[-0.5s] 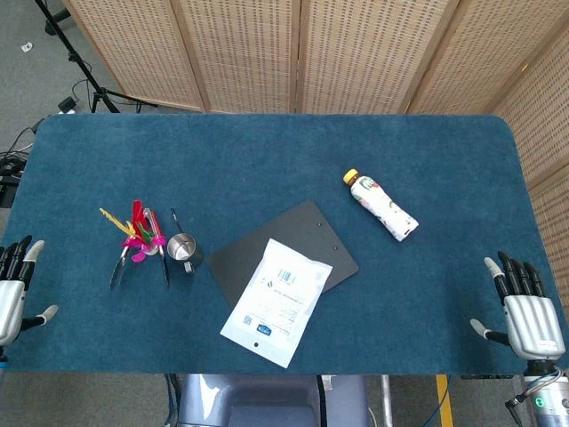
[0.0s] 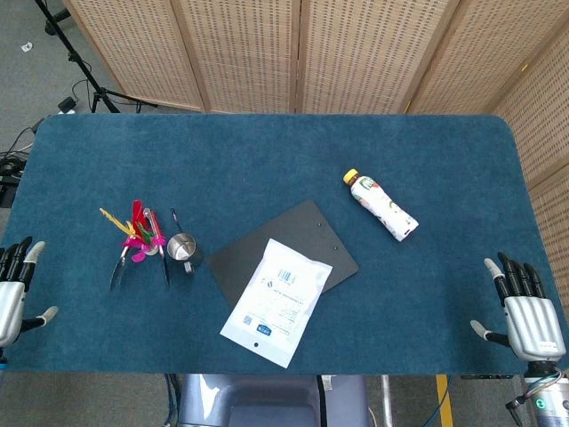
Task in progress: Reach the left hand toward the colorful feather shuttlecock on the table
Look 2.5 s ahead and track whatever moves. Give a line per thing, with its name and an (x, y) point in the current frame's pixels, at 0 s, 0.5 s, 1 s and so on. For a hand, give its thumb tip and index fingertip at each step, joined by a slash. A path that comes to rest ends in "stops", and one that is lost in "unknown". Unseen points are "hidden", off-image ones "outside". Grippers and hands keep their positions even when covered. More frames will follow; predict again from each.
left robot hand: (56, 309)/(43, 243) (58, 308)/(44, 243) (62, 303)/(47, 240) (94, 282)/(99, 233) (114, 271)/(131, 233) (111, 266)/(126, 228)

